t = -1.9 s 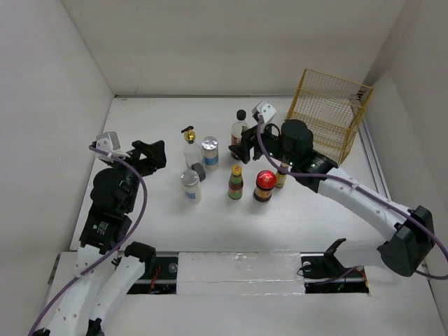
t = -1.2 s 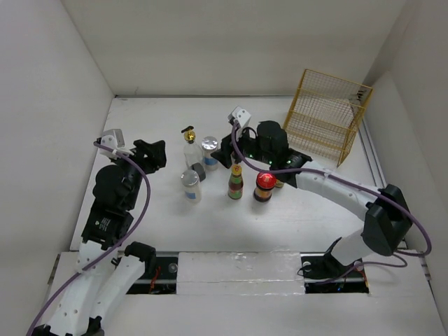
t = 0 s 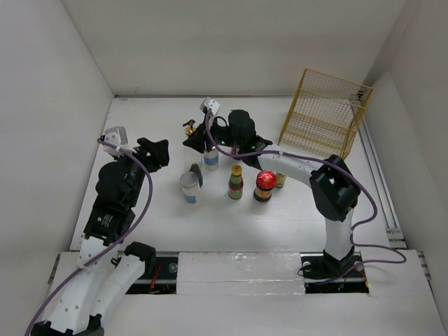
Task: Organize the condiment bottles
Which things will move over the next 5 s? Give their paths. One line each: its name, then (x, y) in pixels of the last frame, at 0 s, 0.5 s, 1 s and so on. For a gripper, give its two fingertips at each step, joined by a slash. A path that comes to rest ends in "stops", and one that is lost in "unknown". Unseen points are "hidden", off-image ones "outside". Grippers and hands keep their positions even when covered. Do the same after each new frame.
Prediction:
glass bottle with gold spout: (193, 153) (190, 135) (231, 75) (323, 44) (328, 52) (324, 70) (319, 80) (315, 87) (313, 90) stops
silver-lidded shaker with blue label: (190, 189) (191, 199) stops
robot's right gripper: (182, 143)/(186, 137) (174, 119)/(178, 113) (239, 34)/(248, 30) outside (335, 18)/(344, 19) (329, 43)/(337, 44) (322, 56)/(330, 56) (318, 62)/(325, 62) (313, 67)/(328, 67) (322, 52)/(345, 53) (279, 85)/(285, 83)

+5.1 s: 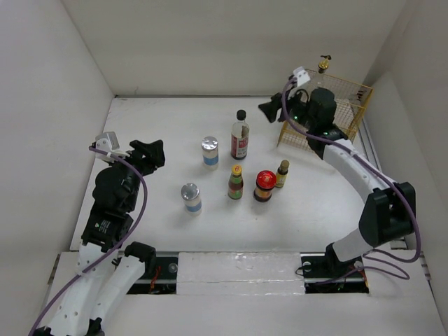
black-capped bottle with red label: (240, 136) (240, 136) (248, 124) (269, 95) (321, 80) (353, 66) (358, 73) (358, 76) (357, 75) (352, 79) (338, 98)
robot's right gripper: (260, 104)/(272, 97) (235, 120)/(248, 108) (229, 118)/(234, 113) (266, 70)/(274, 66) (343, 40)/(353, 40) (366, 27)/(376, 28) (371, 33)/(381, 34) (371, 36)/(381, 37) (373, 32)/(382, 34) (369, 41)/(378, 44) (344, 76)/(352, 78)

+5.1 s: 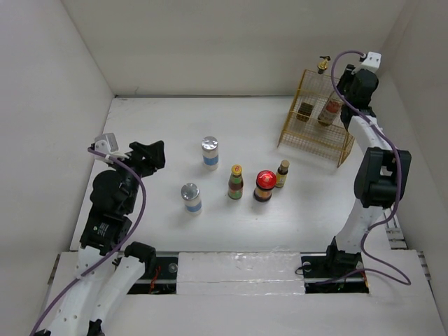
yellow-capped sauce bottle with green label: (236, 183) (236, 183) (236, 183) (236, 183) (235, 182) (234, 182) (274, 127) (307, 101) (313, 98) stops
robot's right gripper: (342, 76)/(350, 78) (336, 69)/(357, 73) (261, 97)/(261, 97) (227, 163)/(243, 148) (228, 178)/(243, 165) (230, 172)/(237, 166) (282, 99)/(292, 98) (315, 80)/(325, 81) (315, 77)/(325, 78) (314, 73)/(324, 74) (316, 72)/(326, 73)

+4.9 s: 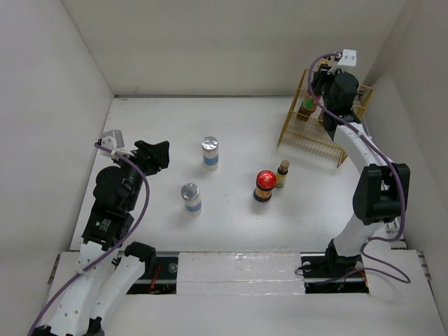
yellow-capped sauce bottle with green label: (313, 94) (307, 110) (306, 116) stops
red-lidded jar: (265, 186) (265, 186) (265, 186) (265, 186) (265, 186) (265, 186) (259, 186) (251, 184) (264, 135) (324, 111) (335, 108)
robot's right gripper: (317, 72)/(327, 73) (306, 97)/(315, 98) (300, 98)/(317, 100) (299, 100)/(315, 102) (266, 175)/(287, 168) (256, 192)/(276, 183) (249, 189)/(268, 181) (241, 187)/(257, 179) (259, 125)/(277, 119) (322, 104)/(341, 107) (335, 97)/(353, 101)

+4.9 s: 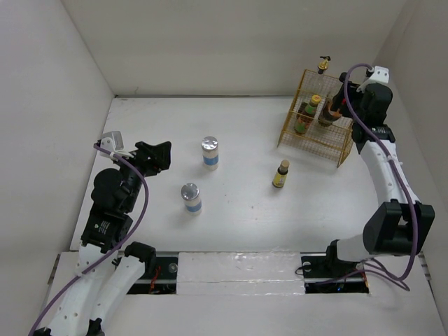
red-lidded jar: (335, 108) (332, 112) (330, 119) (329, 124) (329, 125) (329, 125) (329, 125) (329, 125) (329, 125) (329, 125) hidden
silver-lidded shaker with blue label: (210, 153) (210, 153) (210, 153) (210, 153) (210, 153) (210, 153) (213, 151) (266, 111) (305, 117) (304, 123) (300, 127)
robot's right gripper: (335, 97)/(354, 101) (331, 100)/(349, 105) (326, 113)/(343, 118) (324, 109)/(344, 114) (300, 91)/(304, 90) (212, 152)/(229, 139) (203, 149)/(213, 140) (270, 99)/(287, 95) (304, 106)/(321, 106) (299, 116)/(314, 116) (291, 115)/(311, 114)

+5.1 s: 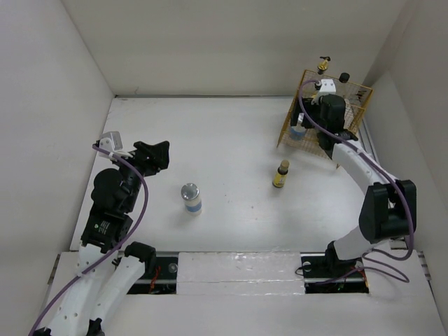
silver-lidded shaker with blue label: (191, 199) (191, 199) (191, 199) (198, 189) (252, 136) (322, 126) (323, 130) (322, 126) (321, 129) (318, 136) (318, 136)
robot's right gripper: (290, 113)/(312, 112) (226, 151)/(228, 148) (193, 211)/(200, 189) (177, 195)/(184, 182) (255, 113)/(271, 105) (320, 112)/(337, 113) (320, 113)/(336, 115) (320, 109)/(336, 110) (314, 117)/(329, 119) (313, 113)/(334, 117) (277, 140)/(296, 137)

